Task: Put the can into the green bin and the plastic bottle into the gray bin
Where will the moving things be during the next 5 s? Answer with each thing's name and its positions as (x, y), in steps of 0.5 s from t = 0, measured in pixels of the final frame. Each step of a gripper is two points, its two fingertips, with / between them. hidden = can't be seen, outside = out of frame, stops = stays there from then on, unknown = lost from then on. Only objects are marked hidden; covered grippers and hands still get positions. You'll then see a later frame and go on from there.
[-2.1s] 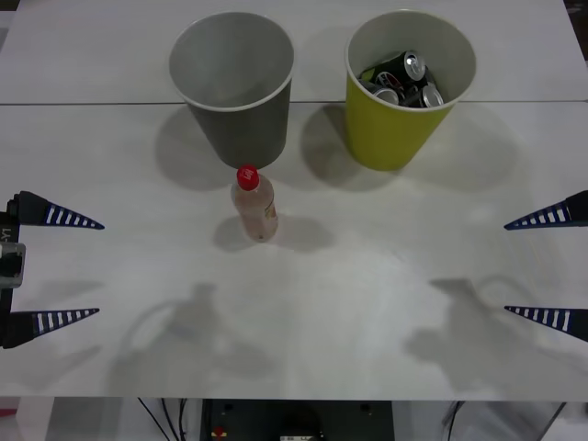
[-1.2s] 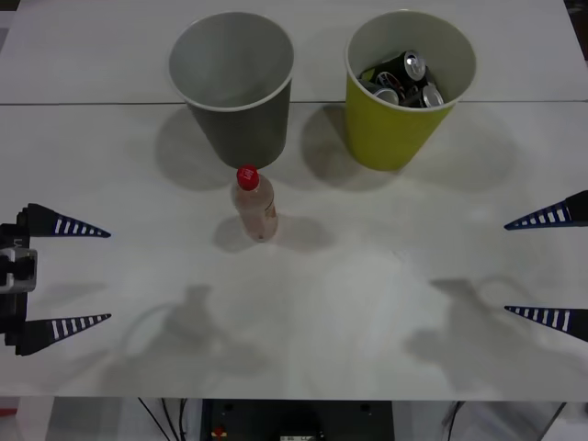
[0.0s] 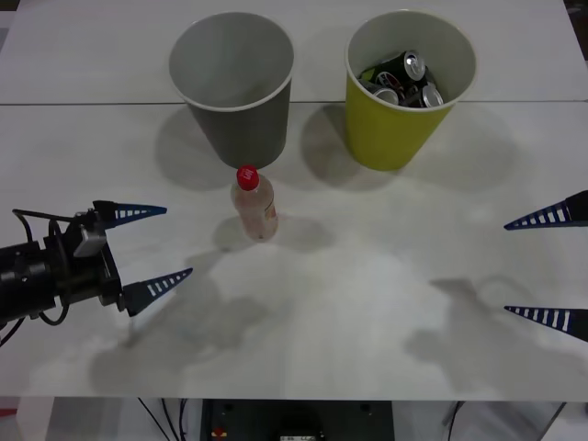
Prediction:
plastic bottle with red cap: (255, 206) (255, 206) (255, 206) (255, 206) (256, 206) (257, 207) (259, 207) (262, 205) (245, 203) (203, 200) (147, 193)
robot's left gripper: (189, 268)/(165, 214) (208, 261)/(178, 210) (226, 246)/(196, 199) (250, 235)/(218, 190) (274, 234)/(241, 188) (285, 223)/(254, 179) (286, 217)/(262, 182) (281, 205)/(273, 194) (265, 205)/(258, 194) (225, 213)/(218, 202) (168, 215)/(161, 204)

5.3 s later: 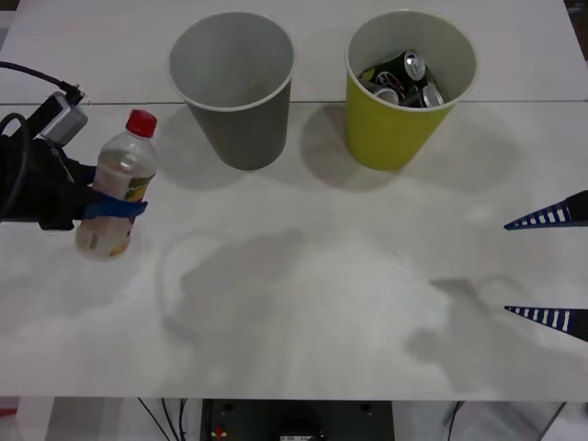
plastic bottle with red cap: (118, 188) (116, 127) (120, 69) (168, 32) (215, 14) (240, 15) (235, 64) (249, 96) (255, 101) stops
robot's left gripper: (139, 201)/(132, 190) (120, 155)/(113, 144) (142, 80)/(135, 69) (188, 27)/(179, 17) (238, 14)/(228, 6) (256, 18)/(245, 10) (269, 23)/outside (203, 22)/outside (137, 71)/(111, 27) (104, 147)/(87, 86) (92, 208)/(88, 137)

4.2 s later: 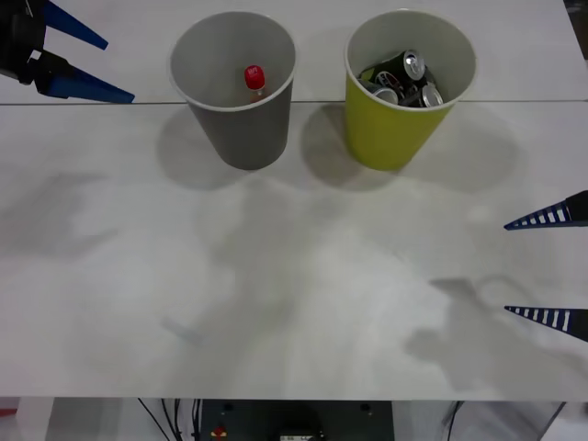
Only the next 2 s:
robot's left gripper: (121, 98)/(97, 48) (95, 176)/(84, 110) (93, 235)/(91, 162) (99, 276)/(102, 202) (104, 296)/(108, 220)

